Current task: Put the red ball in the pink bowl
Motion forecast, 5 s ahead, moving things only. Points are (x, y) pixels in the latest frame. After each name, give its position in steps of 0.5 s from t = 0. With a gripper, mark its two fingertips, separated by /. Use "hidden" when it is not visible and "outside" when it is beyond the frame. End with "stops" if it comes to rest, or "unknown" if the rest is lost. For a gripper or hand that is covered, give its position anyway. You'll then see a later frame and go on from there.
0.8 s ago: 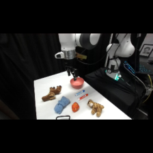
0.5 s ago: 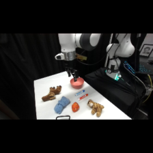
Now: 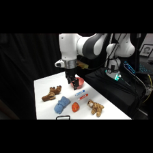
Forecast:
red spotted plush ball: (76, 107) (76, 107) (76, 107) (76, 107) (75, 107) (74, 105) (74, 100) (74, 92) (75, 82) (76, 76) (77, 74)
black robot gripper: (75, 89)/(69, 83) (75, 99)/(70, 91) (77, 105)/(72, 98) (77, 109)/(72, 102) (76, 109)/(72, 104) (74, 107)/(73, 104) (74, 102)/(73, 99) (74, 93)/(73, 91) (75, 83)/(74, 81) (76, 77)/(75, 75) (77, 75)/(76, 74)

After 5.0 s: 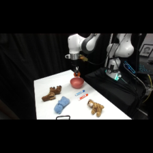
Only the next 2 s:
red spotted plush ball: (77, 74) (77, 77) (77, 79) (77, 82) (77, 83)
black robot gripper: (77, 75)/(76, 74) (77, 78)/(76, 76) (77, 80)/(76, 78) (78, 82)/(76, 80) (77, 79)/(76, 77)

